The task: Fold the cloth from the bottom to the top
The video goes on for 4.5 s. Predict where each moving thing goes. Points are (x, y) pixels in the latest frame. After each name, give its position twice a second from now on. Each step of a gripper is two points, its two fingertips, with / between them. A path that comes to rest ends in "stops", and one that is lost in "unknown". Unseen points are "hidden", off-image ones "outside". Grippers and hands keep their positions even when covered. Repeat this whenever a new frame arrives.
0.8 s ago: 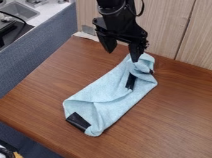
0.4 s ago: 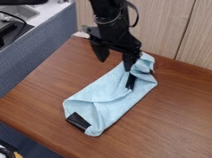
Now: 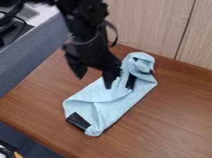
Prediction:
light blue cloth: (111, 94) (111, 94) (111, 94) (111, 93) (115, 87) (126, 78) (132, 74) (136, 74) (137, 75) (135, 75)
black robot gripper: (80, 79)/(108, 89) (69, 119)/(98, 128) (74, 131)/(98, 138) (80, 131)/(94, 135) (84, 119)/(92, 122) (104, 89)/(109, 90) (122, 73)/(127, 74) (136, 70)/(140, 71) (135, 77)/(143, 79) (129, 77)/(148, 83)

